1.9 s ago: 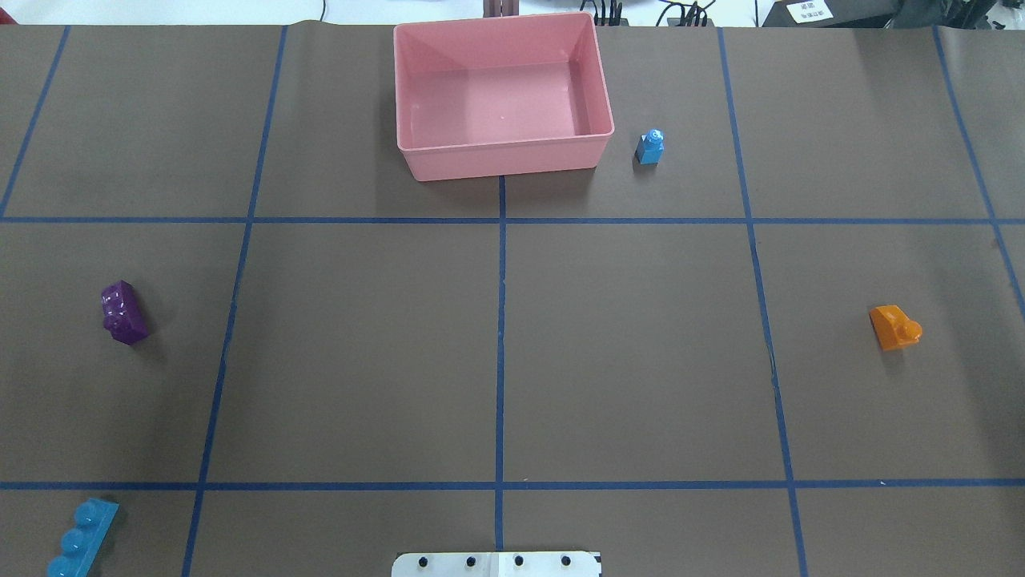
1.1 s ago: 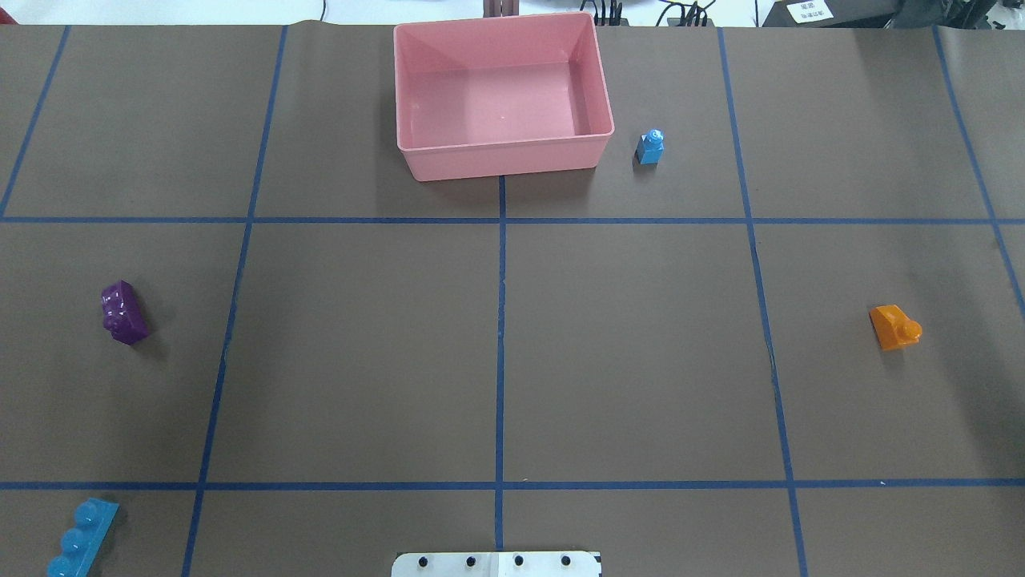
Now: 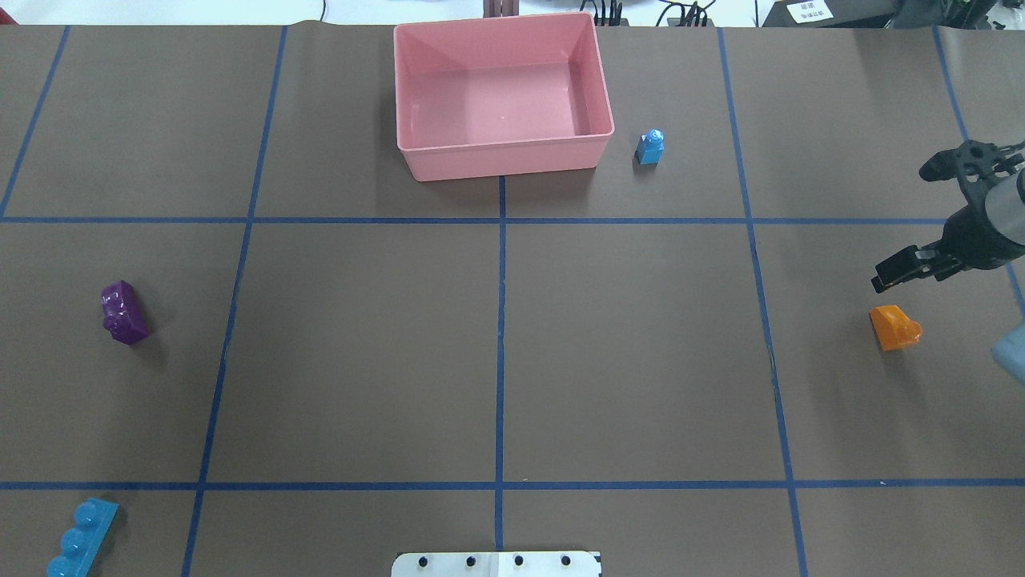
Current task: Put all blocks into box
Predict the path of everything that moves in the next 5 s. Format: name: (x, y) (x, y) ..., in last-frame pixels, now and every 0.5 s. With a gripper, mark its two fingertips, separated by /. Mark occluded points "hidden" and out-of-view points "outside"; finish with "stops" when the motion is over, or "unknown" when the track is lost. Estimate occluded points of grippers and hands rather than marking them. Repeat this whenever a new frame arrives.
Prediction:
orange block: (895, 327) (895, 327) (894, 327) (911, 296) (899, 218) (871, 121) (815, 53) (727, 15) (603, 14) (538, 32) (518, 55)
purple block: (123, 313) (123, 313) (123, 313) (123, 313) (123, 313) (123, 313) (126, 313) (130, 315) (117, 301) (149, 238) (224, 166)
robot's left gripper: outside outside outside outside outside/(65, 241) (58, 304)/(122, 285) (86, 331)/(145, 311) (120, 339)/(152, 328) (117, 329)/(140, 320) (136, 270)/(158, 261) (223, 171)/(247, 160)
robot's right gripper: (875, 286)/(930, 275) (870, 323)/(924, 312) (867, 338)/(908, 330) (888, 317)/(907, 314) (904, 239)/(925, 239) (862, 127)/(886, 128) (802, 42)/(828, 45) (711, 6)/(738, 8) (578, 11)/(603, 11) (516, 42)/(537, 40) (496, 34)/(539, 33)

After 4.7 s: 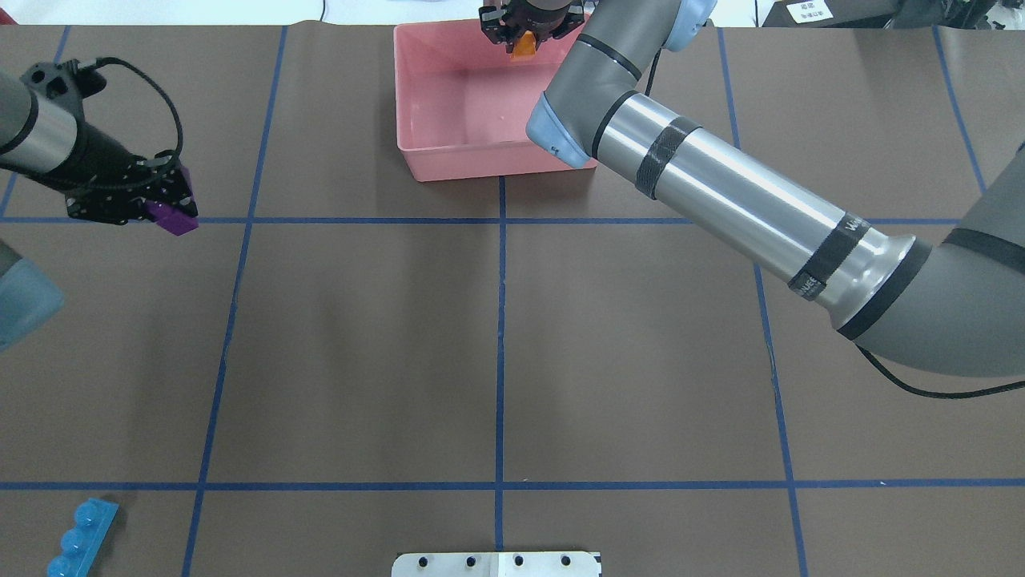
orange block: (524, 40) (514, 64) (505, 89) (495, 113) (495, 114) (495, 114) (495, 114) (496, 115) (511, 130) stops
purple block: (170, 205) (258, 141) (347, 76) (435, 12) (462, 31) (471, 45) (471, 51) (471, 65) (453, 88) stops
small blue block: hidden hidden hidden (650, 147) (650, 147) (650, 147) (650, 147) (650, 147) (650, 147) (666, 102) (662, 54)
robot's left gripper: (171, 227)/(193, 217) (257, 139)/(281, 128) (372, 48)/(395, 33) (429, 22)/(449, 8) (455, 45)/(474, 32) (460, 57)/(479, 45) (461, 61)/(480, 50) (458, 65)/(483, 51) (448, 70)/(499, 41) (448, 63)/(503, 36) (350, 84)/(415, 75)
robot's right gripper: (507, 48)/(532, 46) (498, 13)/(558, 14) (603, 41)/(662, 32) (677, 92)/(732, 79) (669, 140)/(719, 125) (655, 140)/(703, 125) (643, 141)/(691, 126) (628, 151)/(673, 137) (635, 156)/(672, 146) (649, 128)/(667, 124) (661, 54)/(681, 53)

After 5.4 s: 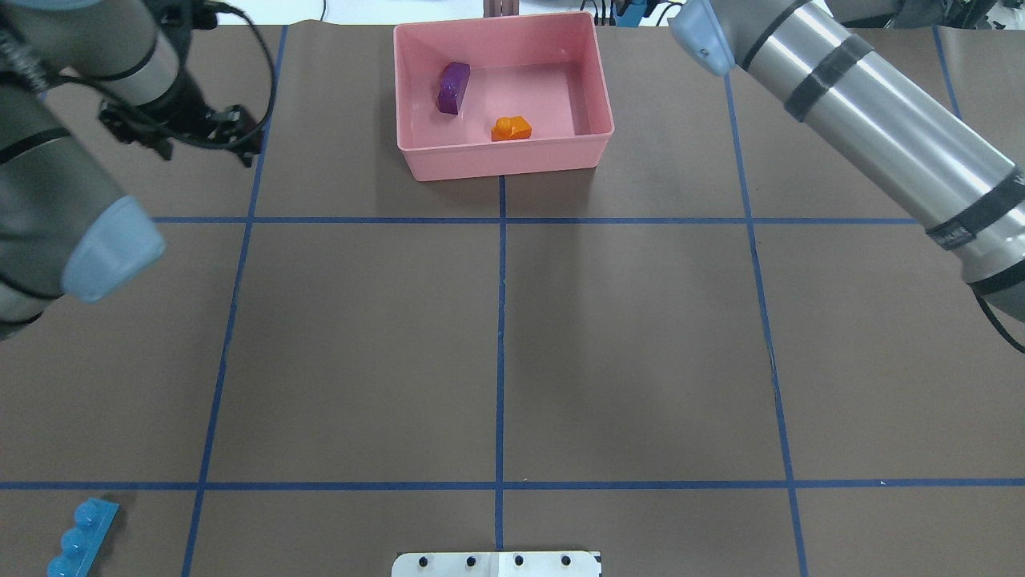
small blue block: (631, 11) (575, 20) (548, 49) (545, 86) (548, 119) stops
long blue block: (82, 540) (82, 540) (82, 540) (82, 540) (82, 540) (82, 540) (83, 540) (90, 542) (64, 543) (98, 457) (159, 336)
robot's left gripper: (182, 156)/(255, 162) outside/(81, 286) outside outside/(51, 475) (28, 529)/(100, 536) (39, 538)/(107, 546) (47, 544)/(109, 552) (74, 554)/(110, 560) (57, 562)/(83, 566) (29, 534)/(55, 535) (120, 390)/(144, 388)
robot's right gripper: (619, 15)/(641, 16) (557, 25)/(579, 25) (536, 53)/(558, 52) (519, 53)/(566, 53) (536, 34)/(598, 35) (631, 78)/(699, 70) (762, 143)/(829, 131) (862, 183)/(929, 167) (1000, 234)/outside outside outside

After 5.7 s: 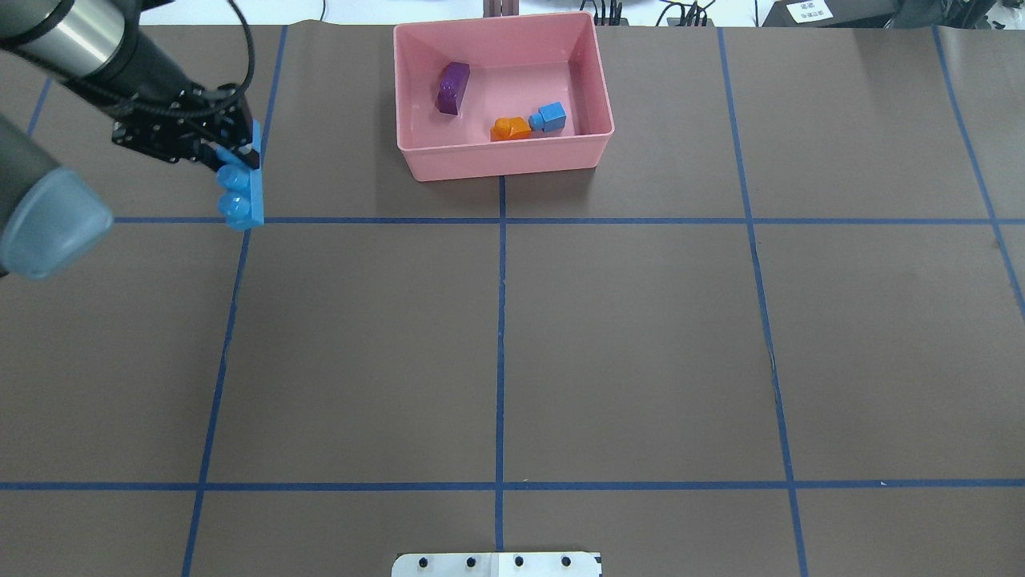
long blue block: (240, 176) (359, 55) (431, 20) (472, 34) (504, 66) (525, 88) stops
robot's left gripper: (232, 172)/(258, 165) (348, 41)/(373, 31) outside (449, 29)/(469, 20) (456, 55)/(494, 40) (455, 59)/(510, 37) (467, 51)/(523, 27) (466, 57)/(524, 33) (448, 62)/(504, 38) (328, 84)/(385, 66) (165, 123)/(232, 123)
robot's right gripper: outside outside outside outside outside outside outside outside outside (964, 81)/(988, 79) (767, 29)/(792, 27)

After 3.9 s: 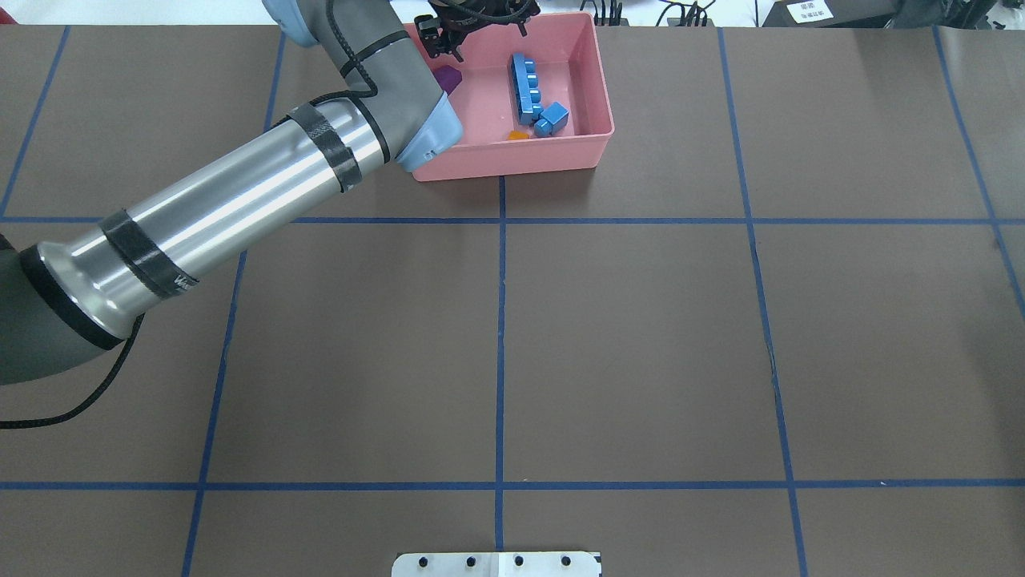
green block: hidden hidden (848, 39) (664, 32) (572, 36) (531, 72) (509, 112) stops
robot's left gripper: (459, 59)/(516, 35) (363, 78)/(418, 57) (215, 108)/(279, 104) (42, 164)/(115, 175) outside/(49, 211) outside/(14, 192) outside/(10, 188) outside outside outside outside
robot's right gripper: outside (1003, 122)/outside (824, 36)/(849, 33) (643, 33)/(667, 32) (553, 36)/(576, 34) (519, 56)/(549, 53) (531, 20)/(593, 6) outside (943, 38)/(999, 16) outside outside

